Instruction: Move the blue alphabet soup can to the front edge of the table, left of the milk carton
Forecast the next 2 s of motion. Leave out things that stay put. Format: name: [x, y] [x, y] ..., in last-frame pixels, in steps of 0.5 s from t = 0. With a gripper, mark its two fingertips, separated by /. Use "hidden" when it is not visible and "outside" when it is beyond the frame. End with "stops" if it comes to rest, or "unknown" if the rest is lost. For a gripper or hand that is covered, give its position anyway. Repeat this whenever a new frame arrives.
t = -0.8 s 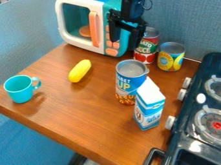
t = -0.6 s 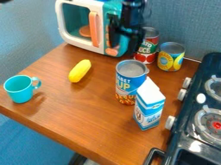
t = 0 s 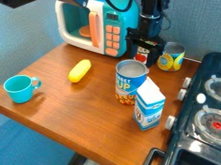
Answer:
blue alphabet soup can: [131, 82] [123, 85] [109, 95] [95, 104] [86, 109]
black robot gripper: [131, 58]/[149, 67] [123, 72]/[141, 82] [111, 95]/[127, 106] [105, 93]/[121, 105] [102, 91]/[117, 104]

